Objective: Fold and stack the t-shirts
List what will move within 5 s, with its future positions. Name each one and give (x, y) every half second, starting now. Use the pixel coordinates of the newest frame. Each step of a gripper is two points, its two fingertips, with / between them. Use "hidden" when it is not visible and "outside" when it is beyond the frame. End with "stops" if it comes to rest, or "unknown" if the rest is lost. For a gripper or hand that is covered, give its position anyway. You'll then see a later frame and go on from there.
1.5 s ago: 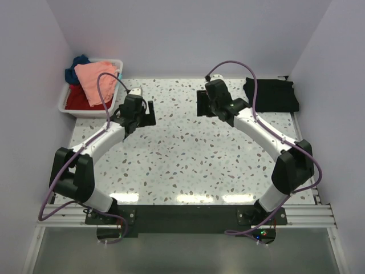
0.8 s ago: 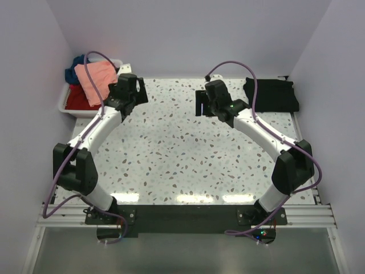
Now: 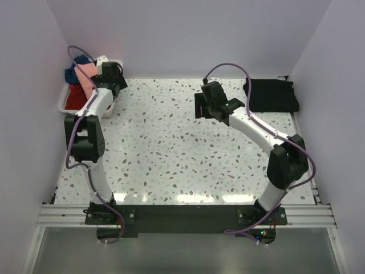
salmon pink t-shirt: (96, 81) (96, 81) (96, 81) (96, 81) (96, 81) (96, 81) (96, 81) (96, 80) (97, 78) (99, 79) (103, 84)
robot's left gripper: (105, 91)/(120, 84) (105, 88)/(117, 82) (107, 84)/(116, 80) (107, 84)/(115, 80) (108, 83)/(111, 81) (109, 85)/(116, 81) (108, 85)/(116, 81) (109, 86)/(111, 84) (106, 82)/(107, 81) (107, 89)/(109, 88) (104, 97)/(114, 92)
robot's right gripper: (198, 113)/(212, 112) (197, 112)/(211, 111) (197, 114)/(210, 112) (197, 113)/(210, 112) (197, 115)/(210, 113) (198, 115)/(211, 114) (199, 115)/(212, 114) (199, 115)/(212, 114) (198, 116)/(210, 115) (194, 118)/(205, 117) (193, 118)/(204, 117)

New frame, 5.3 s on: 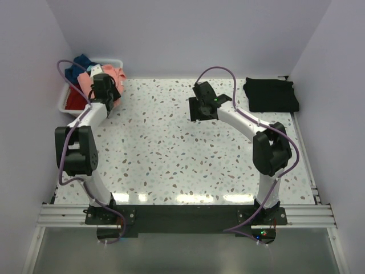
salmon pink t-shirt: (103, 85) (116, 80) (147, 70) (173, 97) (193, 152) stops
robot's left gripper: (108, 96)/(115, 93) (110, 88)/(110, 88) (132, 47)/(132, 47) (182, 46)/(182, 46) (132, 72)/(152, 70) (146, 107)/(163, 107) (161, 127)/(176, 130) (167, 138)/(181, 143) (176, 149)/(188, 157) (181, 157)/(192, 165) (181, 147)/(189, 151)
robot's right gripper: (193, 119)/(204, 118) (195, 121)/(206, 120) (209, 108)/(221, 109) (231, 96)/(243, 99) (233, 101)/(246, 104) (226, 127)/(237, 128) (219, 149)/(229, 150) (214, 147)/(223, 148) (216, 148)/(217, 148) stops

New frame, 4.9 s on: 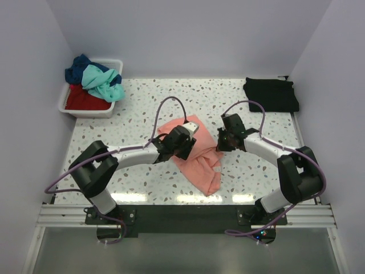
salmon pink t-shirt: (193, 152) (192, 152) (191, 151) (190, 132) (189, 106) (195, 100) (214, 109) (222, 122) (214, 139) (206, 143) (202, 141)
robot's left gripper: (181, 148)/(189, 153) (183, 149)/(187, 151) (176, 145)/(176, 145) (149, 96)/(149, 96) (125, 63)/(125, 63) (104, 60)/(104, 60) (136, 92)/(136, 92) (153, 136)/(153, 136) (151, 160)/(151, 160) (138, 141)/(138, 141) (131, 127)/(151, 121)
robot's right gripper: (217, 149)/(217, 149) (217, 149)/(217, 149) (220, 145)/(220, 145) (241, 107)/(241, 107) (264, 76)/(264, 76) (288, 64)/(288, 64) (296, 48)/(296, 48) (290, 48)/(290, 48) (249, 82)/(249, 82) (230, 89)/(230, 89) (226, 89)/(226, 89)

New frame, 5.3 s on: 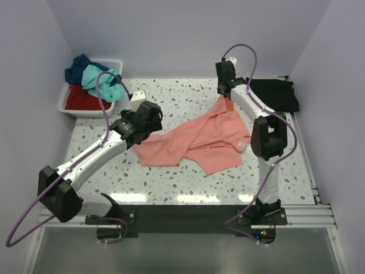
robot's left gripper: (135, 127)/(155, 123) (157, 140)/(174, 142) (164, 151)/(178, 157) (169, 154)/(178, 157) (170, 158)/(177, 161) (172, 160)/(172, 160) (166, 117)/(166, 117) (145, 108)/(145, 108) (138, 118)/(149, 119) (154, 120)/(165, 120) (158, 139)/(167, 139)
robot's right gripper: (224, 90)/(228, 90) (225, 98)/(231, 99) (209, 135)/(214, 135) (206, 143)/(211, 143) (206, 143)/(211, 143) (208, 147)/(212, 147) (213, 155)/(215, 155) (222, 165)/(224, 165) (229, 170)/(230, 170) (222, 153)/(227, 154) (212, 148)/(216, 148)

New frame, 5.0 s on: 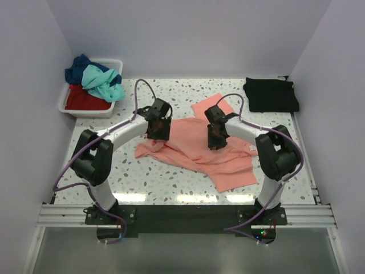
salmon pink t-shirt: (200, 143) (200, 143) (200, 143) (200, 143) (200, 143) (200, 143) (200, 143) (200, 143) (200, 143) (200, 139) (203, 132)
robot's left gripper: (157, 139)/(167, 140) (141, 146)/(149, 146) (120, 151)/(129, 149) (136, 132)/(146, 130) (147, 130)/(155, 129) (148, 130)/(154, 130) (147, 132)/(152, 132) (145, 132)/(147, 132) (142, 130)/(142, 130) (136, 114)/(136, 114) (132, 122)/(132, 122)
robot's right gripper: (211, 148)/(216, 148) (211, 146)/(215, 146) (211, 145)/(215, 146) (211, 146)/(215, 146) (211, 146)/(215, 146) (211, 146)/(215, 146) (211, 146)/(215, 146) (211, 146)/(215, 146) (212, 145)/(215, 146) (213, 138)/(217, 138) (217, 106)/(222, 107)

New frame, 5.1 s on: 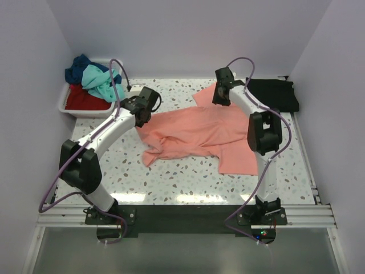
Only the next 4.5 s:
salmon pink t-shirt: (203, 131) (203, 131) (202, 135) (199, 144) (194, 149) stops
robot's left gripper: (132, 122)/(132, 122) (134, 127)/(134, 127) (131, 125)/(131, 125) (123, 127)/(123, 127) (113, 136)/(113, 136) (114, 139)/(114, 139) (115, 139)/(115, 139) stops
robot's right gripper: (216, 104)/(222, 105) (212, 96)/(219, 97) (218, 110)/(224, 111) (213, 130)/(219, 130) (205, 118)/(212, 118) (212, 104)/(218, 104) (212, 110)/(218, 110) (212, 110)/(218, 110) (210, 103)/(216, 103) (209, 108)/(215, 108)

